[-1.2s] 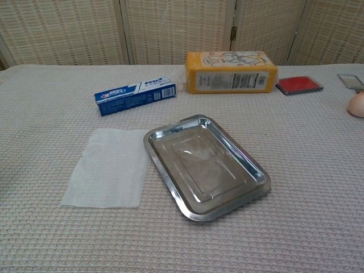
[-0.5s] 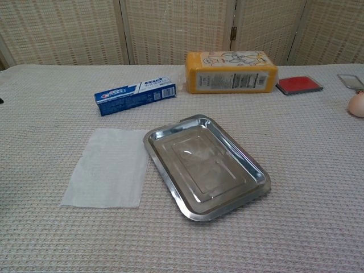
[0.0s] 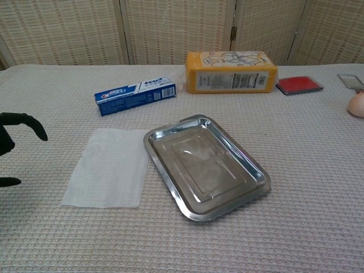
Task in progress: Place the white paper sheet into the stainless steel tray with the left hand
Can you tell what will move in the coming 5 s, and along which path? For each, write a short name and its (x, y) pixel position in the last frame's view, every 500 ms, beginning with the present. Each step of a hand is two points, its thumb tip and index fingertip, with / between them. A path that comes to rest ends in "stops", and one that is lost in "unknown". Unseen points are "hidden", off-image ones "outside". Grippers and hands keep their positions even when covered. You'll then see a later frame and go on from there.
white paper sheet: (110, 167) (110, 167) (110, 167) (110, 165) (107, 157) (101, 146) (97, 120) (106, 113) (163, 128) (191, 147) (198, 154)
left robot hand: (20, 181)/(46, 140) (63, 201)/(88, 162) (91, 213)/(114, 179) (96, 203)/(114, 184) (97, 182)/(105, 183) (95, 161)/(101, 162) (89, 121)/(94, 115) (102, 111)/(107, 105) (163, 127)/(170, 121) (184, 161)/(210, 123) (186, 180)/(226, 119)

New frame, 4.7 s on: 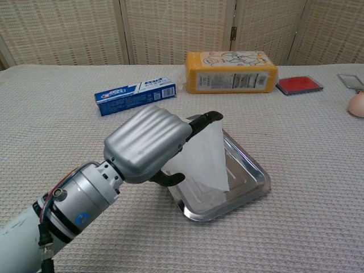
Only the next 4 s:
white paper sheet: (195, 152) (200, 155) (200, 155) (200, 155) (196, 159) (198, 166) (204, 164) stops
left robot hand: (184, 176)/(222, 117) (187, 183)/(229, 121) (158, 161)/(189, 153) (154, 173)/(184, 168) (155, 189)/(180, 189) (169, 202)/(194, 201) (176, 197)/(204, 193) (175, 178)/(209, 168) (174, 167)/(212, 152)

